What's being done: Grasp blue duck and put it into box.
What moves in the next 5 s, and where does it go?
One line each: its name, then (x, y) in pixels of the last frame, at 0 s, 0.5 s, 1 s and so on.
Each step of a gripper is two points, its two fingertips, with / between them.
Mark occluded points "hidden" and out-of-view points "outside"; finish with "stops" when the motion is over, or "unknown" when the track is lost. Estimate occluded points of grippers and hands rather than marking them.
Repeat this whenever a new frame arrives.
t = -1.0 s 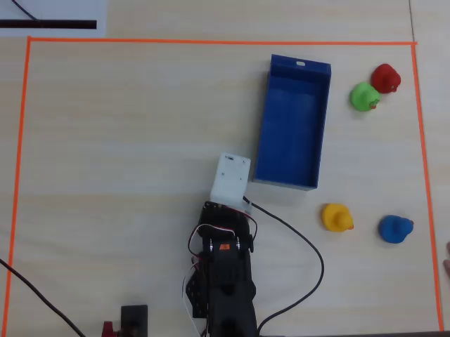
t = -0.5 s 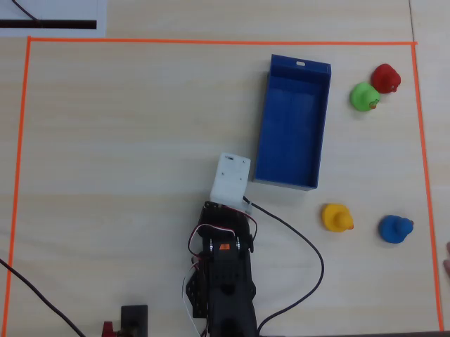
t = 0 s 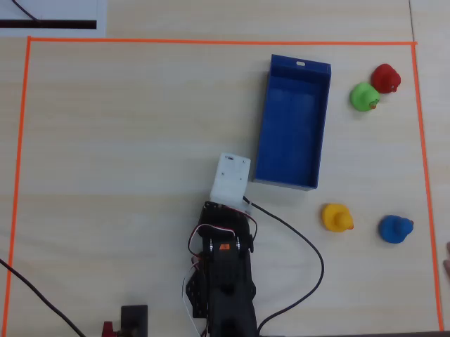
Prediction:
gripper: (221, 208)/(220, 208) (221, 208)/(220, 208) (221, 208)/(220, 208) (220, 208)/(220, 208) (221, 208)/(220, 208) (258, 182)/(242, 171) (411, 199)/(394, 160) (430, 230)/(419, 189) (430, 241)/(422, 200) (414, 244)/(405, 206) (403, 237)/(402, 231)

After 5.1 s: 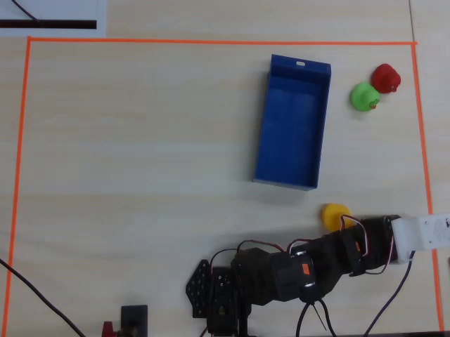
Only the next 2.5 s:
gripper: (404, 233)/(403, 227) (300, 140)/(298, 135) (293, 117)/(291, 112) (297, 132)/(281, 101) (222, 190)/(222, 190) (221, 208)/(221, 208)

